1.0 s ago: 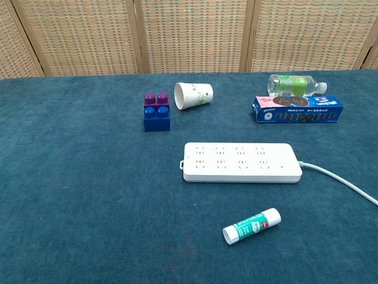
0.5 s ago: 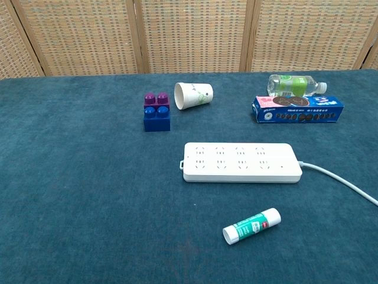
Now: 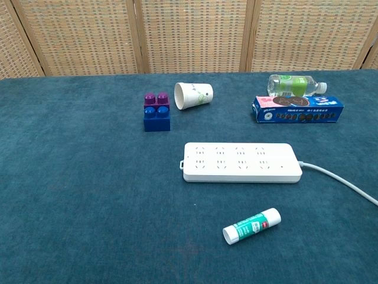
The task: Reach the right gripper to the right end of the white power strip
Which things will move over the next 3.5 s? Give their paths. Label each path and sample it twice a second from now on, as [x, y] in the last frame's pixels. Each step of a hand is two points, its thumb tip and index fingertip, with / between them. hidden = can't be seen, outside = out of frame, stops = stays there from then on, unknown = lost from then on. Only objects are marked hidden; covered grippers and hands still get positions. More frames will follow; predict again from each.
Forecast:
five-fingered robot hand: outside [324, 122]/[291, 133] [301, 135]/[276, 144] [301, 144]/[279, 154] [300, 148]/[280, 158] [297, 149]/[279, 160] [301, 111]/[276, 124] outside

